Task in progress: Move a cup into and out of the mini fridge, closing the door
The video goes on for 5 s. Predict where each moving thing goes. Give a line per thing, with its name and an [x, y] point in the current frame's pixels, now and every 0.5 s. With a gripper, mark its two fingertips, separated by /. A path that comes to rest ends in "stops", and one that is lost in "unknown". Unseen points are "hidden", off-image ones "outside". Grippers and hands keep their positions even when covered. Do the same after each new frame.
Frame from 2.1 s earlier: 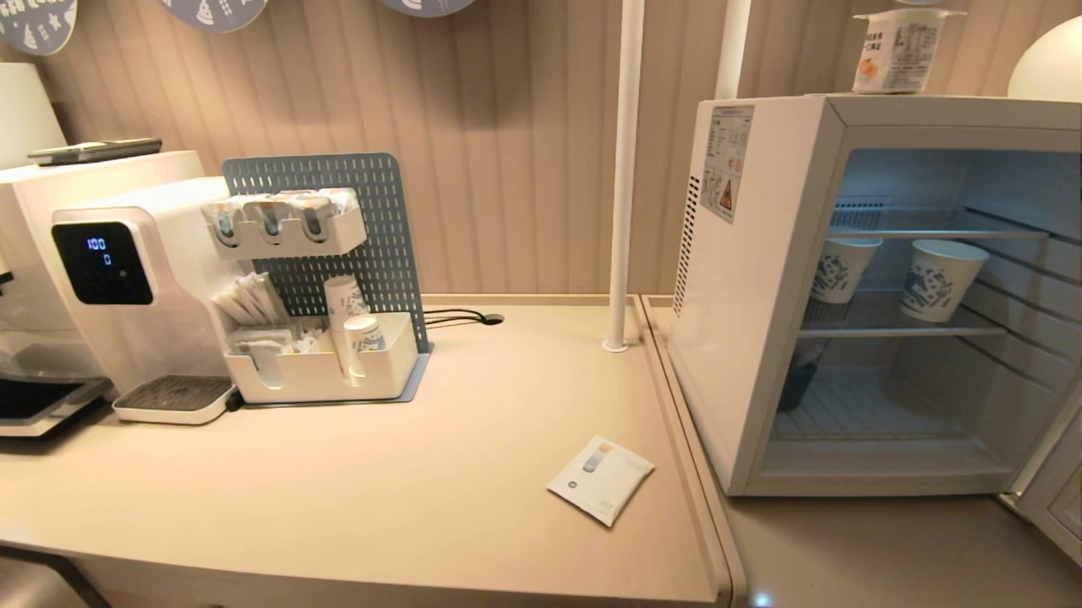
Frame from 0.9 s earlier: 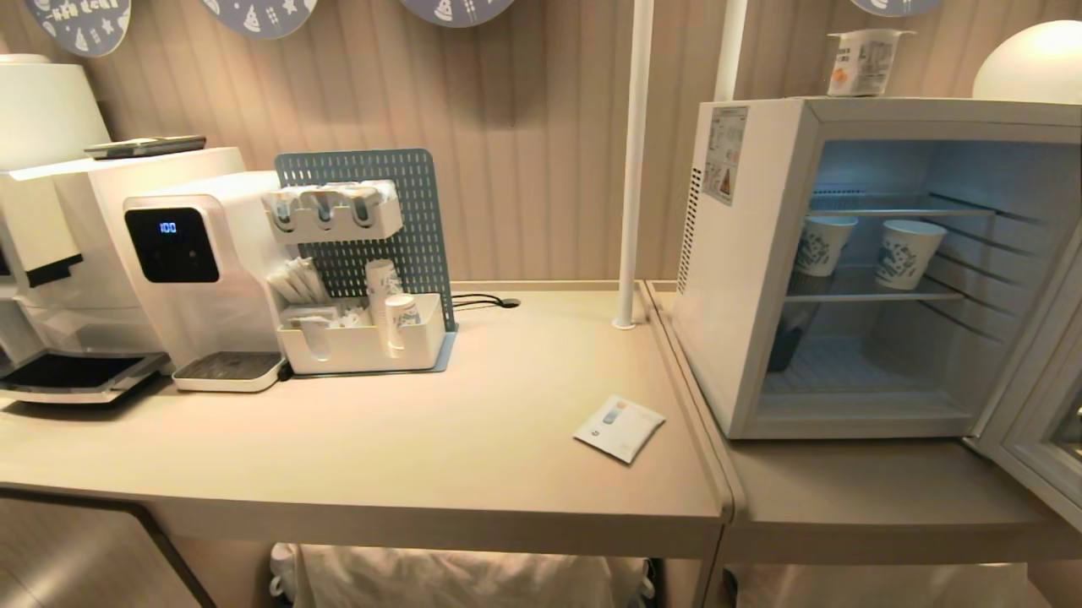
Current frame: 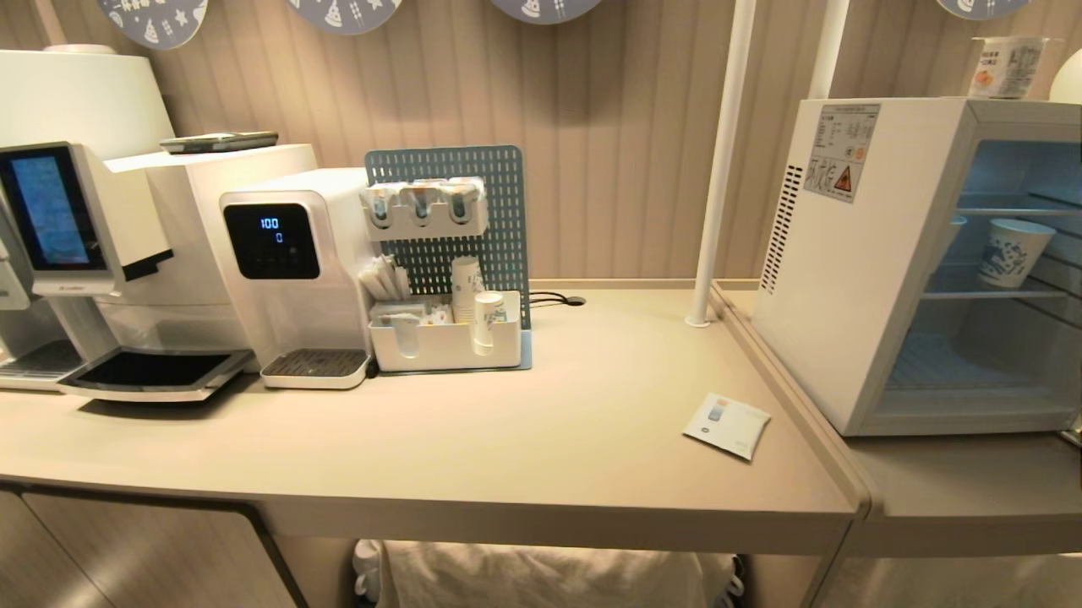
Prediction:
small white yogurt cup: hidden hidden hidden hidden [1008, 510] [912, 480] [827, 427] [779, 451] stops
robot's right gripper: outside outside outside [752, 426]/outside [1037, 537]/[1067, 526] [867, 486]/[893, 483] [793, 424]/[818, 422] [752, 457]/[774, 453] [749, 466]/[787, 460] [761, 462]/[821, 452] [842, 426]/[905, 418]

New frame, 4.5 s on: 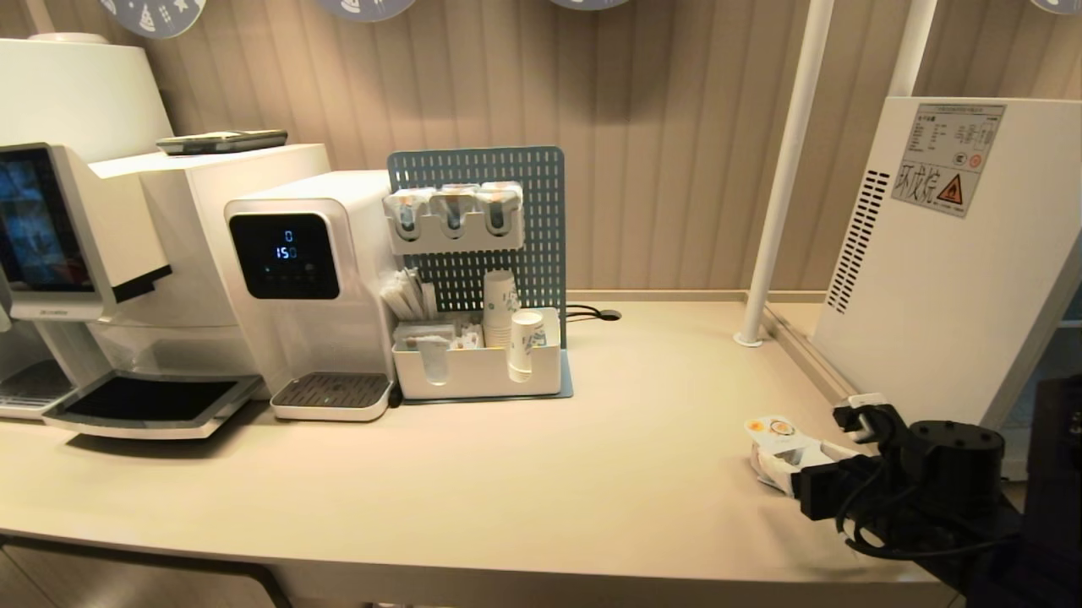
small white yogurt cup: [774, 449] [774, 449] [774, 449] [774, 449] [771, 445] [749, 412] [732, 387] [694, 382] [635, 385] [576, 387] [517, 389]
mini fridge door with glass window: hidden hidden hidden hidden hidden hidden [1075, 405] [1065, 407] [1046, 378] [1030, 347] [1008, 327]
robot's right gripper: [764, 463]/[825, 452] [852, 422]/[913, 414] outside outside outside outside outside stops

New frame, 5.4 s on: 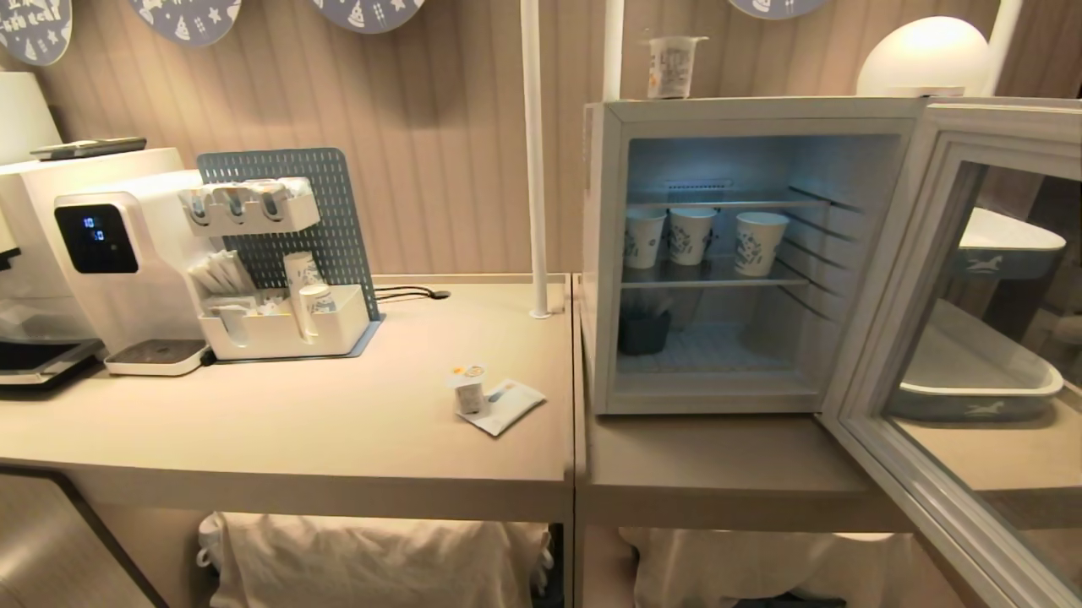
small white yogurt cup: [468, 390] [411, 392] [368, 393] [361, 383] [360, 371] [349, 369] [335, 368] [325, 367] stops
mini fridge door with glass window: [981, 334] [952, 338] [921, 339] [899, 333] [878, 325] [861, 324] [844, 324] [822, 326] [779, 334] [736, 341] [647, 323]
robot's right gripper: outside outside outside outside outside outside outside outside [973, 359]/[973, 361] [818, 405]/[819, 406] [630, 341]/[632, 341]

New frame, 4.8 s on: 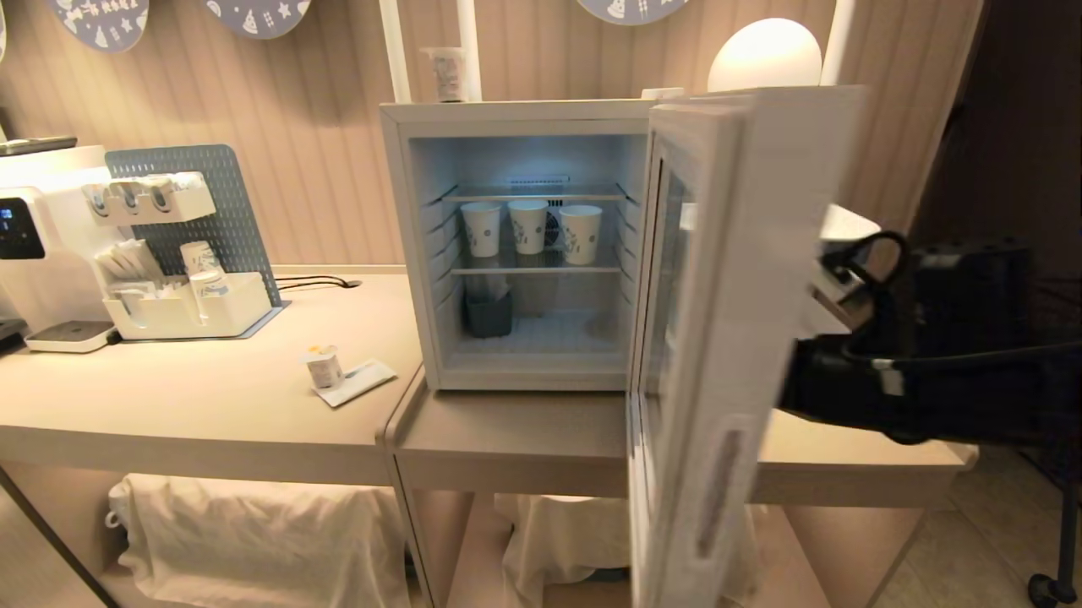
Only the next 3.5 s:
mini fridge door with glass window: [710, 346] [554, 287] [529, 260] stops
robot's right gripper: [698, 379]/[699, 380] [568, 322]/[570, 322] [629, 337]/[631, 336] outside outside outside outside [753, 425]/outside

